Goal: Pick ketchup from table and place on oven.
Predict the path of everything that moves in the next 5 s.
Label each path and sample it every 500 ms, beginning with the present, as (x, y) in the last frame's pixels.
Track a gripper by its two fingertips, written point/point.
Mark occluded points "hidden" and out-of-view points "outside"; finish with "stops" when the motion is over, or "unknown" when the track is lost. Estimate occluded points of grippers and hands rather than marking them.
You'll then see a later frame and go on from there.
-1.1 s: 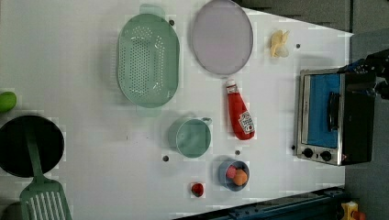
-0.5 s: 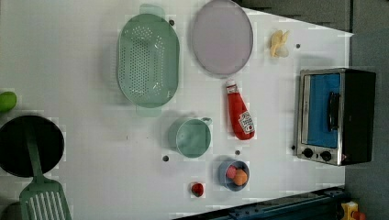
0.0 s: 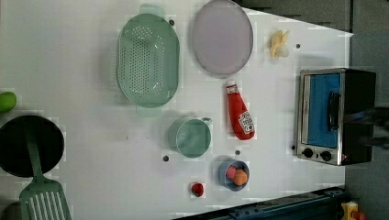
red ketchup bottle: (239, 113) (239, 113) (240, 113) (241, 112) (241, 104) (264, 104) (322, 108) (386, 110) (387, 100) (387, 101) (387, 113)
black robot gripper: (344, 119)/(359, 141) (271, 124)/(292, 131) (248, 125)/(268, 127) (231, 127)/(249, 127) (227, 122)/(239, 122) (248, 123)/(257, 123) (301, 126)/(311, 127) (369, 116)/(379, 117) (378, 101)/(387, 103) (377, 102)/(387, 104) (375, 112)/(383, 113)

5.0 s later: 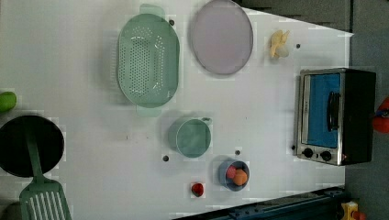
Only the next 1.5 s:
red ketchup bottle: (387, 114) (375, 111) (367, 108) (367, 106)

